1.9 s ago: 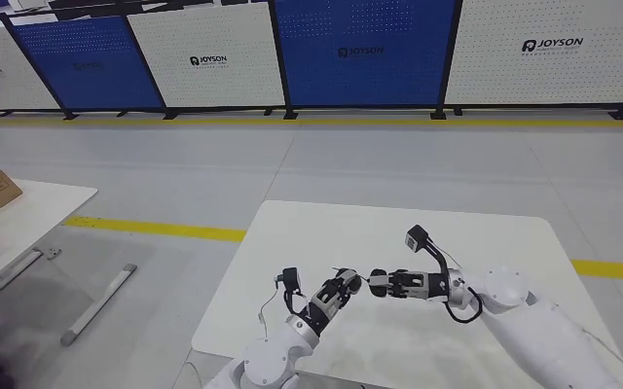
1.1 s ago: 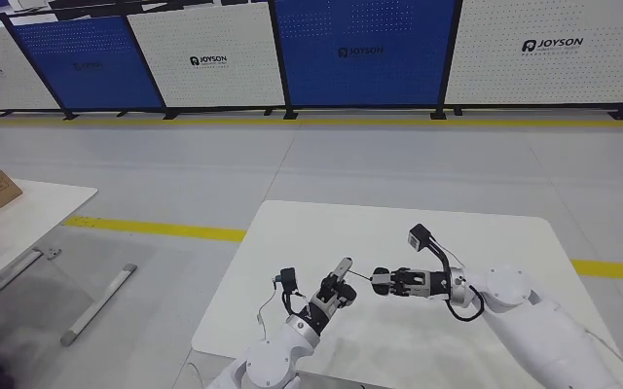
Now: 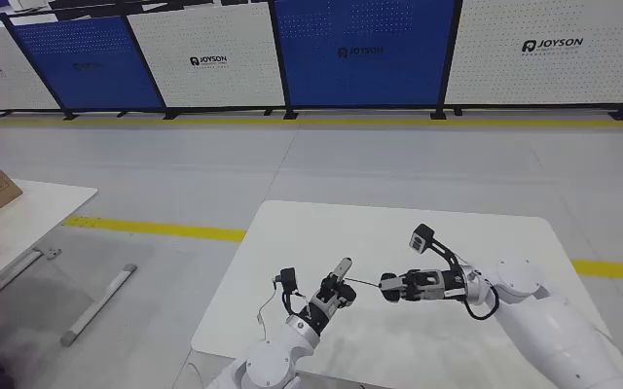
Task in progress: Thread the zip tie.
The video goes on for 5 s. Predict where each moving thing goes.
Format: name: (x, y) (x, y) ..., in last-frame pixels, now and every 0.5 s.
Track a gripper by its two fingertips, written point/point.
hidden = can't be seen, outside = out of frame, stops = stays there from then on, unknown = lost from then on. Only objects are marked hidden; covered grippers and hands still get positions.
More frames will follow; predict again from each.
robot's left gripper: (348, 284)/(349, 255) (358, 293)/(359, 263) (359, 289)/(354, 261) (357, 280)/(346, 250) (359, 282)/(353, 259) (363, 272)/(363, 269) (368, 279)/(367, 273) (369, 276)/(369, 272) (367, 275)/(367, 273) (368, 275)/(368, 274) (362, 270)/(362, 270)
robot's right gripper: (378, 285)/(378, 286) (378, 285)/(378, 286) (378, 285)/(378, 286) (378, 285)/(378, 286) (378, 285)/(378, 286) (378, 285)/(378, 286) (378, 285)/(378, 286) (378, 285)/(378, 286) (378, 285)/(378, 286) (378, 285)/(378, 286) (398, 268)/(389, 293)

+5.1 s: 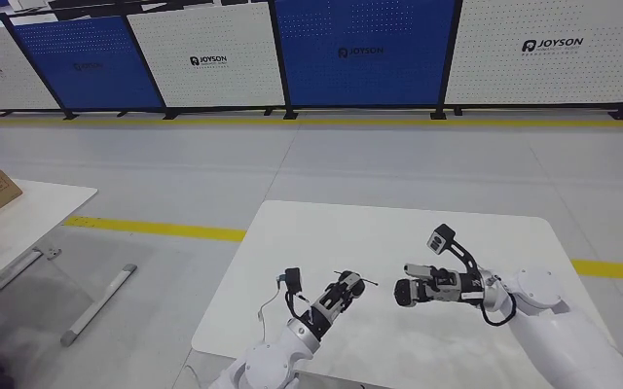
black zip tie: (356, 277) (351, 275) (339, 275) (336, 280) (338, 271) (337, 272) (336, 273) (335, 276) (335, 276) (336, 279) (329, 274)
robot's left gripper: (359, 270)/(359, 270) (357, 273)/(357, 272) (339, 269)/(339, 269) (340, 275)/(340, 275) (338, 261)/(338, 261) (323, 253)/(322, 253) (338, 263)/(337, 263) (338, 268)/(338, 268) (336, 270)/(336, 269) (341, 273)/(341, 273) (335, 259)/(335, 259)

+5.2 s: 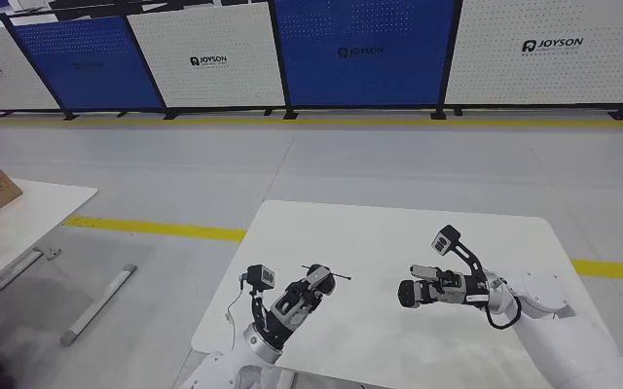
black zip tie: (326, 272) (321, 265) (324, 266) (345, 283) (350, 286) (352, 285) (341, 276) (329, 268) (344, 276) (356, 293) (348, 293)
robot's left gripper: (328, 264)/(328, 264) (322, 257)/(322, 256) (326, 259)/(326, 258) (349, 277)/(349, 277) (354, 280)/(354, 279) (356, 280)/(356, 279) (349, 266)/(348, 266) (327, 258)/(326, 258) (348, 270)/(348, 269) (361, 286)/(361, 285) (352, 286)/(352, 286)

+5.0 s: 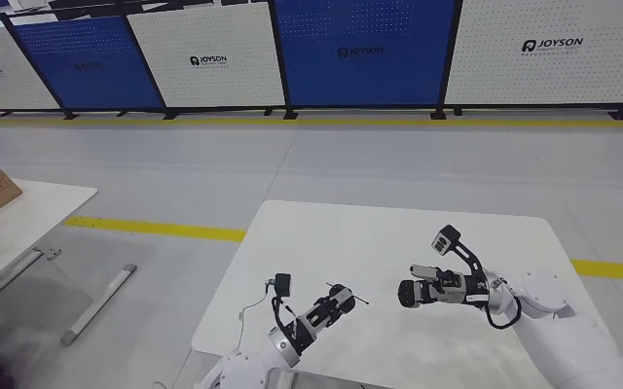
robot's right gripper: (412, 268)/(397, 294) (412, 268)/(397, 294) (411, 268)/(397, 294) (456, 267)/(460, 293) (450, 275)/(457, 300) (490, 270)/(500, 308) (487, 260)/(503, 299) (487, 279)/(519, 316) (491, 280)/(532, 312) (511, 288)/(567, 314) (513, 289)/(568, 315)

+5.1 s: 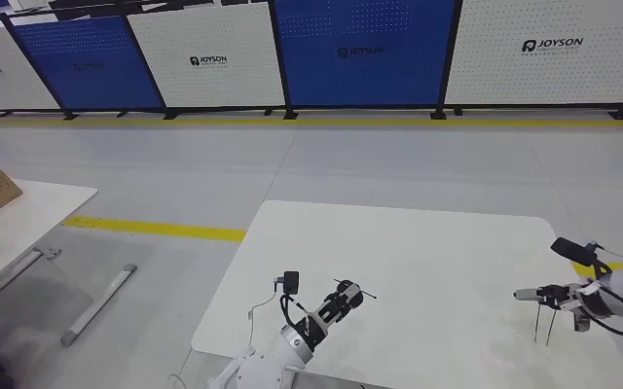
black zip tie: (537, 323) (537, 323) (537, 323) (537, 323) (537, 323) (537, 323) (537, 323) (536, 322) (539, 320) (545, 315) (546, 311)
robot's right gripper: (515, 293)/(574, 320) (512, 296)/(572, 321) (515, 297)/(572, 320) (530, 309)/(550, 317) (527, 309)/(549, 319) (527, 312)/(544, 320) (525, 315)/(543, 323) (531, 318)/(536, 320) (536, 314)/(537, 314) (543, 313)/(543, 313) (544, 314)/(544, 314)

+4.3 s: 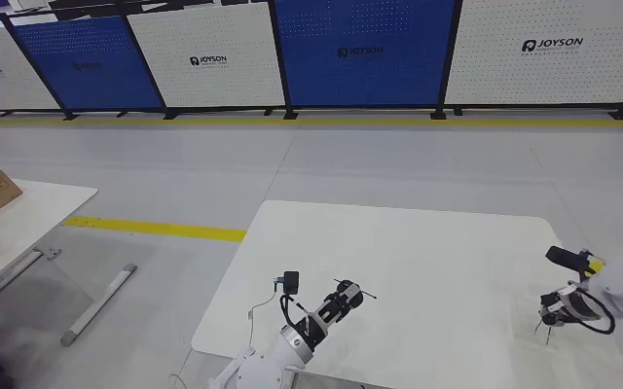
black zip tie: (544, 317) (545, 313) (547, 309) (541, 298) (539, 296) (535, 292) (531, 288) (515, 289) (492, 294) (483, 293) (462, 292)
robot's left gripper: (359, 281)/(359, 281) (359, 281)/(359, 281) (359, 281)/(359, 281) (359, 281)/(359, 281) (360, 281)/(360, 281) (378, 277)/(378, 277) (368, 273)/(368, 272) stops
robot's right gripper: (540, 313)/(541, 313) (544, 314)/(544, 314) (543, 309)/(543, 310) (537, 292)/(538, 292) (537, 291)/(538, 292) (537, 291)/(538, 292) (537, 291)/(538, 291) (499, 284)/(500, 284) (489, 288)/(490, 288) (482, 290)/(483, 290) (460, 285)/(461, 285)

